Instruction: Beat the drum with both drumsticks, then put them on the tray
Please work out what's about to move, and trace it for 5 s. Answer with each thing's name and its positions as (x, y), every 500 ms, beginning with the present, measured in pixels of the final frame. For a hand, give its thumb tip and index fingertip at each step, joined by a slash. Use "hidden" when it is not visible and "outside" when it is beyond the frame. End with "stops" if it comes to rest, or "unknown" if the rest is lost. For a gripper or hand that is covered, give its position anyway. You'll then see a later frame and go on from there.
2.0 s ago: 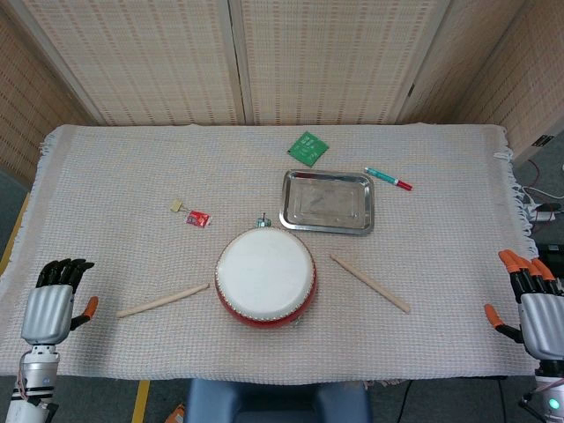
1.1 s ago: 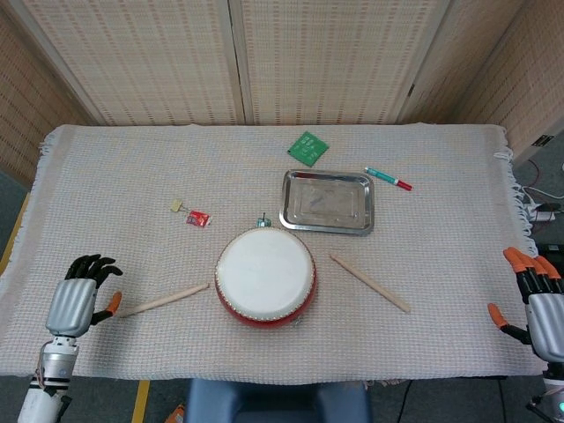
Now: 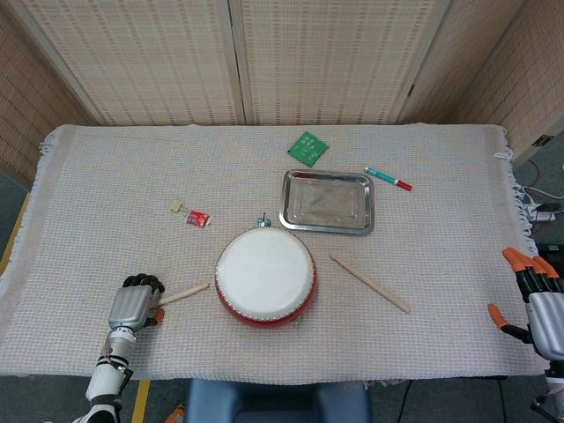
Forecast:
wooden drumstick: (163, 300) (164, 300) (164, 303) (161, 296) (140, 283) (136, 277) (144, 277) (142, 283) (137, 290) (138, 294) (135, 299)
left robot hand: (161, 309)/(163, 291) (162, 310)/(164, 293) (159, 308)/(159, 299) (154, 302)/(153, 294) (139, 291)/(139, 282) (139, 286)/(146, 280) (149, 286)/(162, 285) (147, 283)/(161, 289) (151, 286)/(158, 298) (159, 295)/(158, 303) (164, 301)/(153, 307)
right robot hand: (490, 305)/(504, 250) (492, 305)/(506, 250) (488, 304)/(501, 249) (486, 303)/(501, 249) (485, 300)/(499, 244) (488, 294)/(504, 238) (493, 292)/(511, 236) stops

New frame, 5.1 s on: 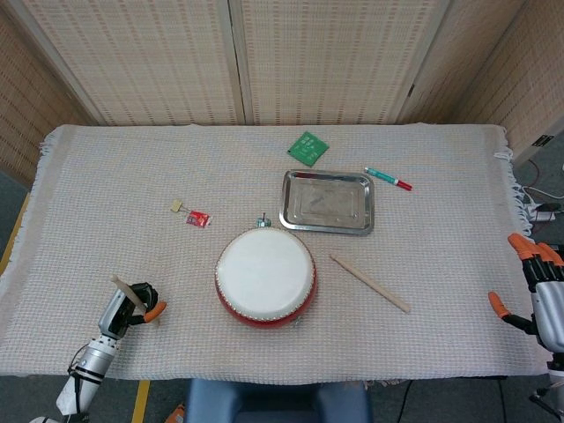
wooden drumstick: (135, 300) (129, 313) (139, 325) (146, 318) (146, 308) (133, 293) (127, 282) (126, 283) (125, 282) (121, 281) (117, 281)
left robot hand: (165, 303)/(152, 308) (168, 316)/(152, 321) (172, 316)/(157, 324) (170, 310)/(158, 321) (163, 305)/(153, 316) (144, 289)/(137, 299) (132, 274)/(124, 287) (131, 274)/(123, 287) (131, 274)/(123, 287) (127, 273)/(120, 286) (122, 273)/(115, 286)
right robot hand: (491, 293)/(510, 236) (489, 293)/(508, 235) (491, 293)/(510, 235) (490, 292)/(509, 235) (482, 296)/(496, 239) (446, 295)/(447, 254) (401, 296)/(398, 264) (384, 301)/(379, 273) (382, 291)/(378, 269) (362, 277)/(358, 259) (357, 274)/(353, 261)

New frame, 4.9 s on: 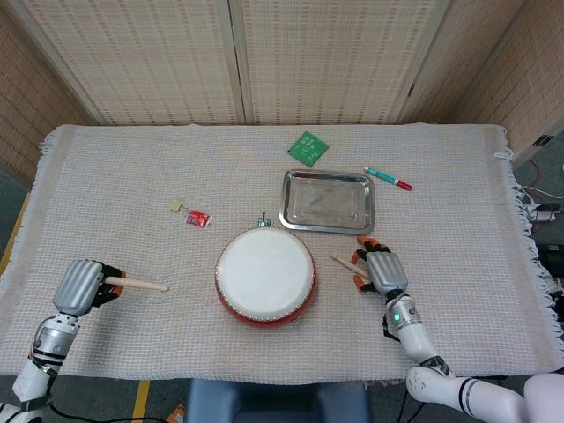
wooden drumstick: (118, 281) (113, 280) (110, 279) (111, 280) (114, 282) (117, 284) (118, 285) (119, 286) (120, 286) (131, 285) (143, 284)
wooden drumstick: (373, 278) (374, 267) (378, 254) (384, 252) (390, 261) (393, 267) (394, 271) (395, 276) (396, 271) (386, 276) (394, 259)
left robot hand: (123, 273)/(116, 286) (119, 272)/(111, 285) (117, 271)/(109, 285) (118, 272)/(110, 286) (121, 274)/(113, 287) (123, 275)/(114, 289) (124, 276)/(116, 290) (124, 277)/(116, 291) (125, 277)/(117, 291) (135, 277)/(127, 290) (145, 276)/(136, 289)
right robot hand: (356, 276)/(352, 263) (359, 268)/(354, 258) (374, 255)/(366, 248) (388, 250)/(372, 248) (391, 258)/(373, 256) (388, 272)/(373, 268) (383, 286)/(377, 282) (373, 297)/(384, 291) (368, 291)/(390, 293) (365, 278)/(388, 286) (375, 269)/(389, 275)

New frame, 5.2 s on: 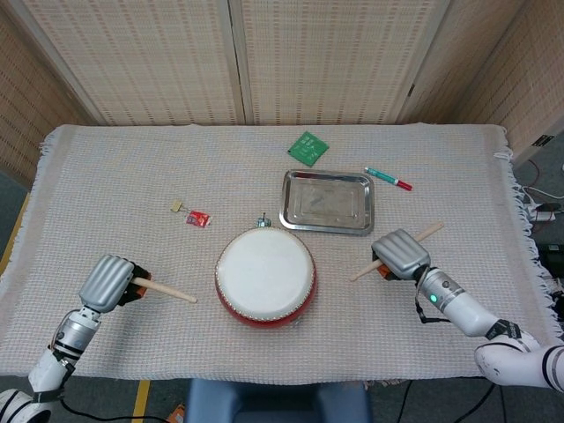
wooden drumstick: (147, 284) (167, 281) (192, 268) (200, 259) (202, 258) (205, 260) (206, 258) (209, 262) (206, 258) (209, 265) (204, 259)
wooden drumstick: (397, 252) (368, 226) (326, 224) (316, 222) (311, 217) (308, 217) (308, 221) (305, 220) (307, 220) (308, 218) (311, 223)
left robot hand: (149, 276)/(140, 289) (168, 273)/(159, 286) (188, 259)/(179, 271) (195, 252)/(186, 262) (197, 252)/(187, 261) (199, 254)/(190, 263) (199, 252)/(190, 261) (203, 256)/(193, 265) (200, 251)/(190, 261) (203, 257)/(194, 267) (198, 253)/(189, 263)
right robot hand: (379, 265)/(389, 271) (350, 242)/(361, 246) (311, 237)/(322, 240) (301, 234)/(312, 237) (295, 231)/(306, 234) (292, 231)/(304, 234) (293, 235)/(305, 238) (290, 233)/(301, 236) (292, 234)/(304, 236) (293, 231)/(305, 234) (297, 235)/(308, 238)

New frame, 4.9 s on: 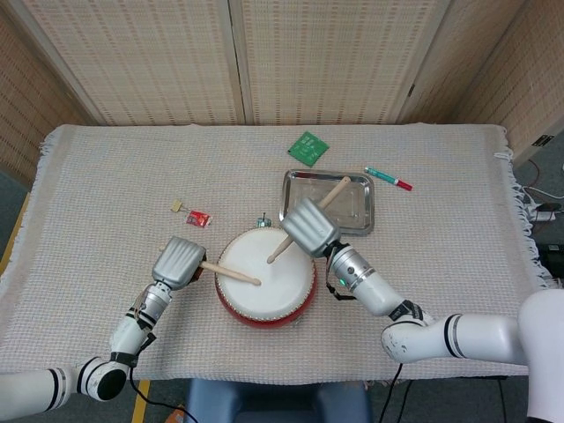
wooden drumstick: (210, 266) (190, 249) (173, 249) (165, 249) (161, 249) (158, 249) (175, 252) (202, 254) (221, 252) (229, 246) (232, 244)
wooden drumstick: (308, 219) (322, 222) (344, 208) (352, 199) (340, 203) (333, 218) stops
left robot hand: (204, 259)/(195, 269) (183, 243)/(174, 254) (168, 243)/(159, 254) (161, 243)/(152, 254) (158, 244)/(149, 255) (154, 244)/(146, 255) (170, 246)/(162, 256) (196, 248)/(187, 258) (214, 245)/(205, 256) (222, 241)/(212, 251) (226, 240)/(216, 250)
right robot hand: (294, 233)/(306, 235) (308, 235)/(319, 237) (328, 220)/(338, 222) (336, 207)/(344, 210) (324, 209)/(329, 205) (318, 216)/(313, 184) (318, 209)/(310, 177) (309, 230)/(298, 195) (291, 263)/(276, 224) (261, 274)/(246, 237) (251, 269)/(243, 243)

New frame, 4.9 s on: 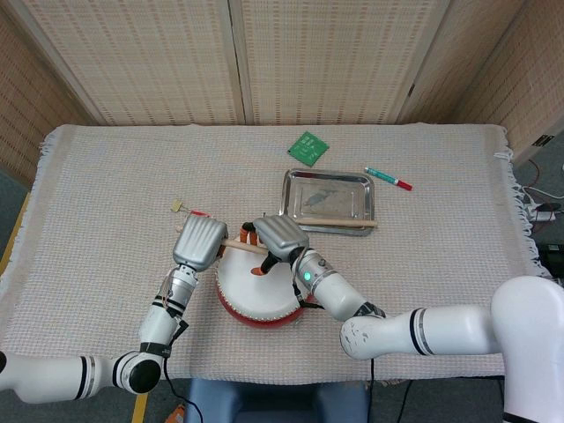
wooden drumstick: (232, 243) (233, 247) (233, 246) (237, 245) (245, 241) (267, 234) (312, 221) (341, 213) (337, 215) stops
left robot hand: (226, 240)/(216, 249) (228, 242)/(219, 251) (229, 244)/(223, 238) (230, 246)/(230, 212) (225, 244)/(232, 198) (209, 241)/(219, 194) (183, 238)/(188, 190) (169, 239)/(172, 191) (163, 238)/(165, 189) (158, 237)/(159, 189) (149, 235)/(149, 187)
right robot hand: (252, 271)/(242, 241) (245, 259)/(244, 247) (244, 255)/(244, 246) (245, 253)/(245, 243) (251, 249)/(251, 238) (273, 241)/(275, 231) (321, 229)/(323, 219) (349, 220)/(350, 210) (345, 221)/(346, 212) (344, 219)/(344, 206) (349, 210)/(344, 179)

